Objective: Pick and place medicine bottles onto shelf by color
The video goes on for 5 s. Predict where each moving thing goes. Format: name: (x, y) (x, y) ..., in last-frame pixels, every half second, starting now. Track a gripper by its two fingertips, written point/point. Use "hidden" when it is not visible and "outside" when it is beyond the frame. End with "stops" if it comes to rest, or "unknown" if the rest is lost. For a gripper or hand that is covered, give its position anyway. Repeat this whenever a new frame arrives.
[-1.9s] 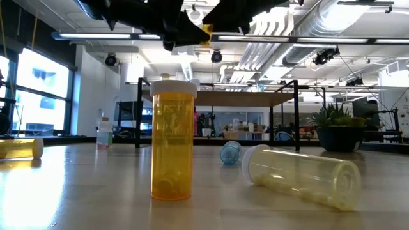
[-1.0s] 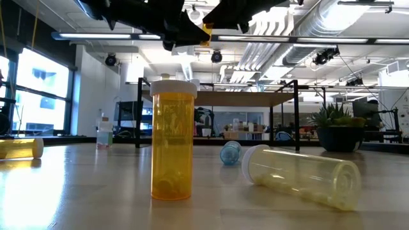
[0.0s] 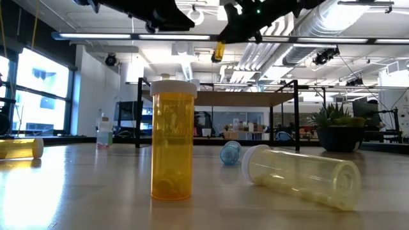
small amber pill bottle: (220, 49) (223, 73) (226, 84) (226, 86) stops
robot's left gripper: (190, 29)/(195, 26) (186, 27)/(190, 25) (186, 27)/(190, 25) (186, 27)/(190, 25) (186, 28)/(190, 25) (178, 40)/(181, 38) (145, 62)/(145, 58) (117, 66)/(113, 59) (83, 76)/(79, 67) (37, 108)/(35, 102) (2, 141)/outside
robot's right gripper: (217, 40)/(221, 42) (219, 66)/(223, 68) (222, 76)/(225, 77) (221, 83)/(225, 84) (220, 83)/(226, 84) (224, 69)/(230, 71) (219, 52)/(224, 55) (216, 50)/(221, 54) (214, 44)/(218, 49) (219, 50)/(223, 55) (219, 49)/(222, 54)

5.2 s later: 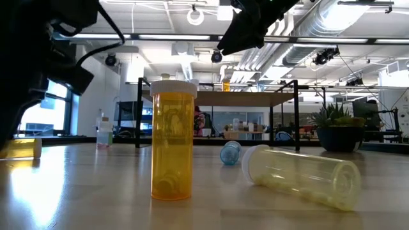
amber pill bottle with white cap: (17, 148) (22, 149) (88, 132) hidden hidden (233, 43) (236, 35) (237, 32) (235, 33) (228, 39) (224, 45)
robot's left gripper: outside outside (72, 148)/(66, 146) (162, 117)/(160, 115) (215, 83)/(216, 80) (234, 58)/(236, 55) (237, 50)/(240, 46) (240, 43)/(243, 40) (238, 47)/(242, 42) (218, 50)/(223, 44) (183, 43)/(186, 38)
robot's right gripper: (218, 48)/(222, 54) (219, 48)/(223, 53) (224, 27)/(226, 36) (229, 24)/(228, 35) (236, 20)/(232, 32) (238, 16)/(232, 28) (239, 14)/(232, 27) (237, 18)/(232, 27) (236, 19)/(233, 26) (227, 26)/(226, 31) (225, 41)/(227, 43)

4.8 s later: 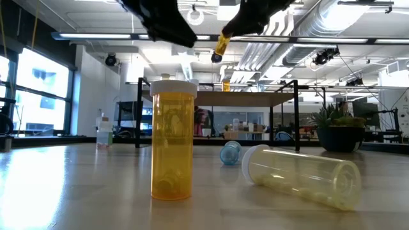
amber pill bottle with white cap: (222, 43) (227, 47) (230, 52) (228, 72) (229, 81) stops
robot's left gripper: (194, 44)/(197, 40) (171, 51)/(174, 49) (154, 79)/(157, 78) (143, 80)/(145, 78) (143, 76)/(146, 73) (143, 76)/(146, 73) (143, 76)/(145, 74) (141, 79)/(141, 75) (121, 97)/(125, 93) (92, 109)/(104, 108) (92, 115)/(106, 118)
robot's right gripper: (223, 34)/(224, 37) (229, 48)/(231, 51) (228, 43)/(230, 46) (224, 67)/(227, 70) (225, 79)/(228, 81) (225, 80)/(229, 82) (223, 78)/(228, 81) (227, 58)/(231, 61) (234, 47)/(236, 51) stops

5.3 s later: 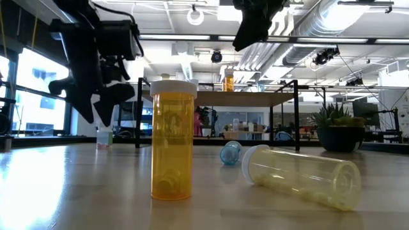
clear bottle with white cap: (104, 135) (104, 135) (104, 135) (110, 128) (136, 100) (167, 57) (182, 44) (186, 55) (188, 69) (190, 84) (191, 83)
robot's left gripper: (92, 121)/(107, 125) (100, 124)/(114, 127) (101, 126)/(110, 129) (105, 124)/(113, 125) (134, 96)/(140, 94) (169, 52)/(174, 49) (178, 34)/(183, 30) (188, 63)/(193, 60) (190, 78)/(194, 76) (189, 80)/(193, 78) (191, 79)/(197, 77)
robot's right gripper: (234, 46)/(236, 50) (234, 46)/(236, 50) (234, 46)/(236, 50) (234, 46)/(236, 50) (234, 46)/(236, 50) (230, 46)/(233, 49) (237, 52)/(240, 54) stops

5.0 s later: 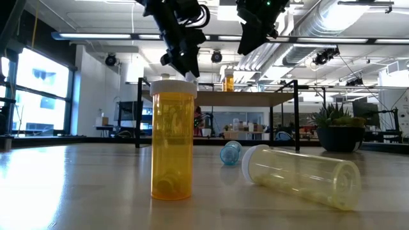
robot's left gripper: (191, 79)/(197, 77) (188, 60)/(194, 57) (183, 39)/(186, 34) (171, 59)/(170, 53) (150, 75)/(148, 67) (134, 79)/(129, 70) (127, 67)/(117, 55) (120, 61)/(106, 47) (107, 56)/(88, 41) (103, 61)/(80, 49) (103, 61)/(80, 50)
robot's right gripper: (239, 54)/(243, 55) (241, 55)/(245, 56) (247, 57)/(250, 58) (251, 53)/(255, 56) (253, 57)/(258, 60) (252, 74)/(262, 78) (242, 89)/(260, 96) (224, 112)/(248, 119) (218, 140)/(243, 145) (217, 149)/(240, 154) (225, 152)/(243, 155)

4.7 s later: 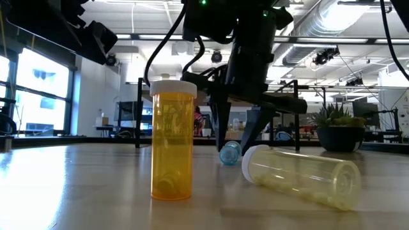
blue pill bottle: (231, 153) (227, 147) (223, 142) (224, 122) (229, 91) (238, 64) (264, 54) (285, 53) (270, 56) (263, 37) (268, 48)
robot's left gripper: (103, 61)/(80, 50) (103, 61)/(80, 50) (103, 61)/(80, 50) (103, 61)/(80, 50) (105, 62)/(83, 51) (105, 62)/(83, 51) (112, 63)/(93, 55) (130, 55)/(117, 53) (137, 58)/(127, 57) (142, 63)/(134, 64) (146, 68)/(140, 69)
robot's right gripper: (220, 150)/(239, 154) (226, 152)/(243, 155) (228, 151)/(240, 153) (203, 103)/(213, 104) (214, 68)/(222, 67) (233, 58)/(240, 56) (258, 49)/(264, 47) (286, 43)/(293, 42) (270, 51)/(277, 51) (252, 30)/(257, 29) (268, 40)/(272, 40)

